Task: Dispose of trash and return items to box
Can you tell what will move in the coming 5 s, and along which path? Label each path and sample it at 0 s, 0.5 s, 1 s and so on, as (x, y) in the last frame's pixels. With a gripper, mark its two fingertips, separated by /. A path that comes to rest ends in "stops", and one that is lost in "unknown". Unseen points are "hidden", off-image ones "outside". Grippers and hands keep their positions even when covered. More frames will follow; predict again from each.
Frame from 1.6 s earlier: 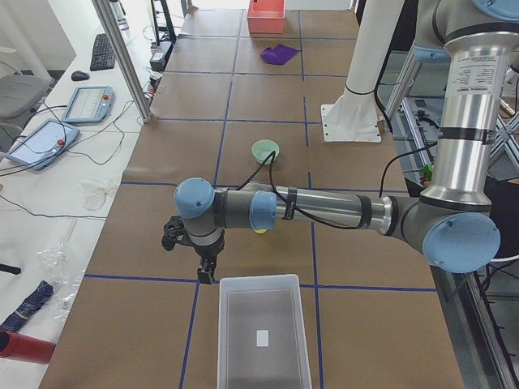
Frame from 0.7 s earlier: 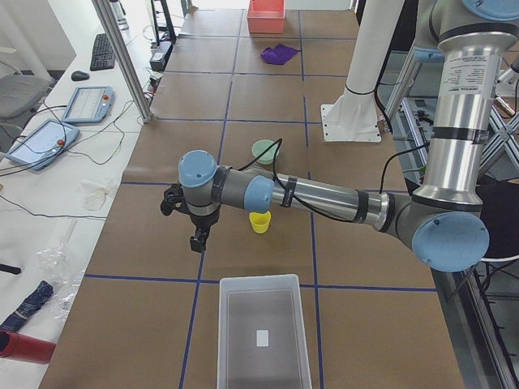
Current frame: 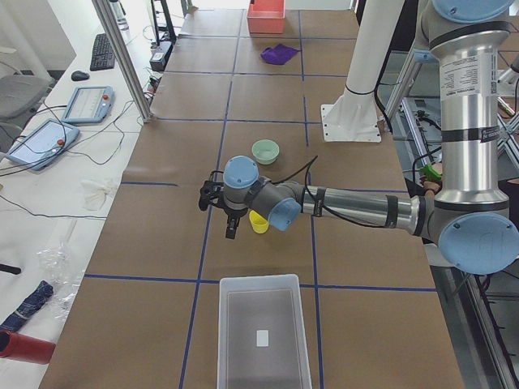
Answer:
yellow cup: (259, 221) (259, 221) (259, 221) (259, 221) (259, 221) (254, 211) (248, 200) (237, 221) (226, 241) (222, 257) (222, 270)
robot's left gripper: (230, 234)/(236, 210) (244, 234)/(247, 211) (252, 234)/(254, 212) (253, 237)/(256, 218) (254, 236)/(256, 223) (254, 227)/(254, 226) (247, 208)/(247, 207) (228, 216)/(228, 215) (215, 244)/(215, 243) (215, 274)/(216, 272) (215, 280)/(216, 279)
robot's right gripper: (253, 6)/outside (254, 7)/(255, 1) (254, 7)/(255, 1) (254, 7)/(255, 1) (254, 7)/(255, 1) (253, 7)/(255, 1) (254, 10)/(255, 4) (255, 15)/(256, 9) (259, 30)/(260, 24) (266, 47)/(267, 40) (270, 55)/(270, 47)

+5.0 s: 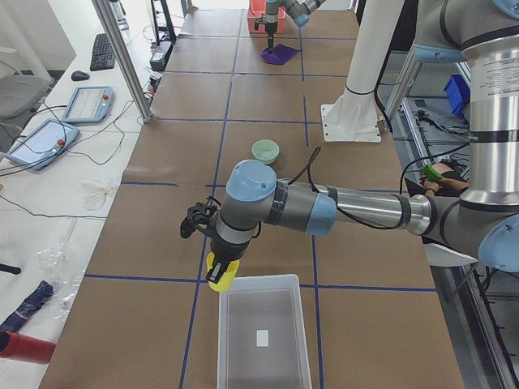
yellow cup: (222, 271) (223, 278) (226, 289) (234, 302) (244, 308) (252, 309) hidden hidden hidden (262, 306) (262, 306)
purple cloth: (279, 54) (279, 54) (278, 54) (275, 52) (264, 44) (251, 31) (249, 21) (250, 14) (249, 11) (249, 7) (252, 3)
robot's left gripper: (215, 280)/(216, 279) (215, 287)/(216, 286) (219, 297)/(220, 296) (229, 312)/(229, 310) (242, 320)/(242, 319) (250, 320)/(250, 319) (254, 314)/(255, 313) (258, 313)/(258, 312) (259, 313)/(259, 312) (252, 318)/(259, 301) (239, 310)/(252, 283)
robot's right gripper: (271, 55)/(270, 47) (272, 57)/(271, 51) (272, 55)/(272, 55) (267, 45)/(267, 45) (261, 27)/(261, 27) (256, 6)/(256, 6) outside outside outside outside outside

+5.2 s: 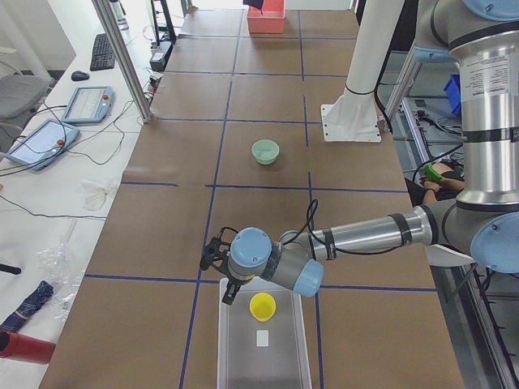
light green bowl: (265, 152) (265, 152) (265, 152) (265, 152) (265, 152) (265, 152) (265, 152) (265, 152) (259, 150) (249, 148) (240, 146)
purple cloth: (253, 2) (258, 6) (262, 10) (264, 12) stops
robot's left gripper: (230, 296)/(242, 269) (204, 246)/(216, 220) (204, 216)/(213, 192) (216, 189)/(222, 166) (231, 176)/(234, 156) (250, 170)/(250, 152) (260, 168)/(259, 152) (263, 169)/(262, 157) (264, 161)/(264, 160) (259, 149)/(259, 149) (240, 152)/(240, 152)
robot's right gripper: outside outside outside outside outside (263, 4)/outside (259, 9)/(260, 3) (258, 9)/(259, 4) (258, 10)/(259, 5) stops

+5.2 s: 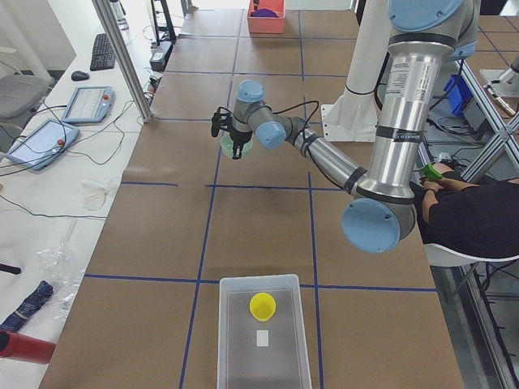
light green bowl: (236, 145) (216, 177) (206, 223) (214, 271) (232, 311) (250, 351) (258, 369) stops
robot's left gripper: (235, 159)/(235, 158) (212, 186)/(213, 186) (195, 237)/(196, 236) (206, 302)/(206, 302) (231, 350)/(231, 349) (248, 374)/(249, 373) (243, 383)/(253, 360) (224, 351)/(235, 318) (222, 303)/(229, 272) (228, 282)/(233, 254) (228, 283)/(236, 254)

